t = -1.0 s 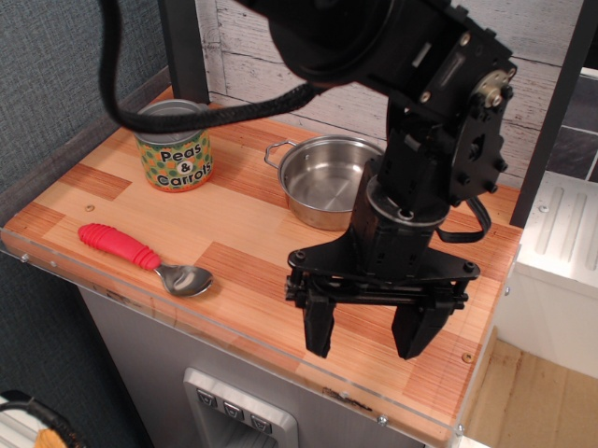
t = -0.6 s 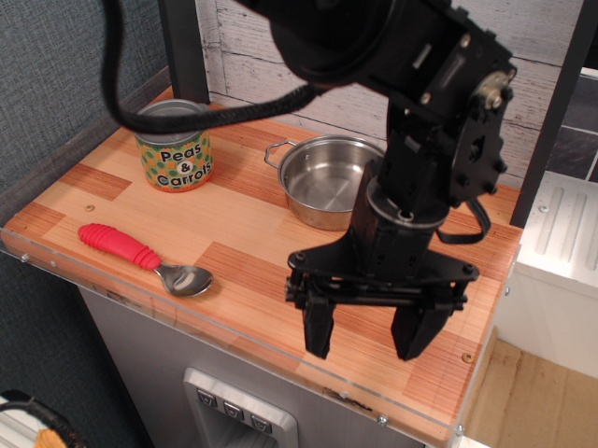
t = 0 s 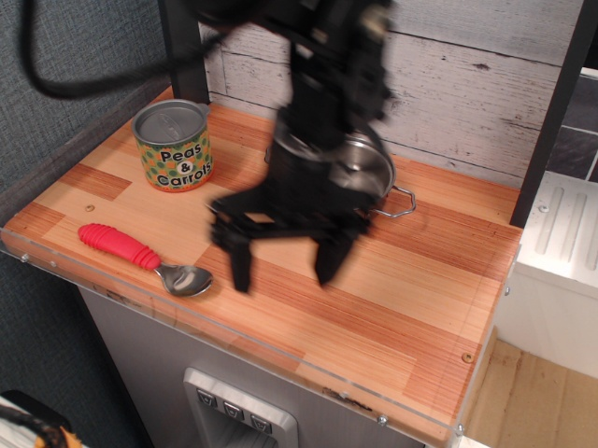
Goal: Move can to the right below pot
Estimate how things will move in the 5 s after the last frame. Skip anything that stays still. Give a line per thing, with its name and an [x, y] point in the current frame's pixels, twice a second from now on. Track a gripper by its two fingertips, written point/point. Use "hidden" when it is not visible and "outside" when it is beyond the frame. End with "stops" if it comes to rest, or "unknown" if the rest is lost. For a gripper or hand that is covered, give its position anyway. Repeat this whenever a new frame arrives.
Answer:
peas and carrots can: [174, 147] [174, 147] [174, 147] [174, 147] [174, 147] [173, 148] [173, 149] [186, 162] [209, 176] [219, 196] [236, 213]
black robot gripper: [242, 289]/[324, 283] [177, 187]/[252, 175] [142, 118]/[206, 102] [128, 97]/[188, 79] [121, 91]/[178, 72] [125, 110]/[182, 90] [128, 128]/[185, 108] [141, 146]/[198, 123] [163, 161]/[219, 136] [169, 180]/[227, 154] [185, 196]/[244, 168]

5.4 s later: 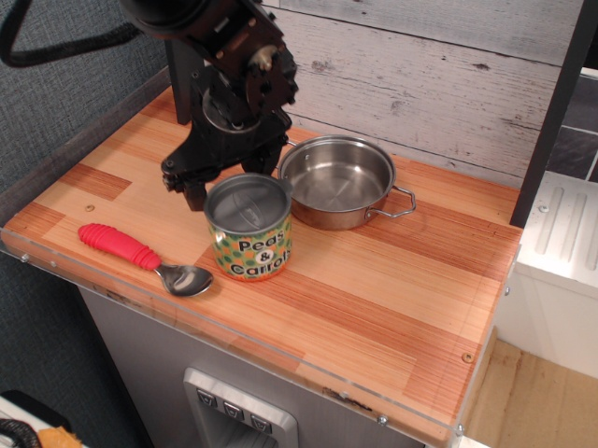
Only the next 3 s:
peas and carrots can: [249, 227] [278, 246] [306, 265] [334, 284] [351, 296] stops
black robot gripper: [198, 209]/[257, 180] [225, 226]/[285, 196] [251, 243]/[313, 213] [277, 259]/[342, 230] [274, 252]/[339, 222] [220, 209]/[276, 176] [163, 183]/[214, 147]

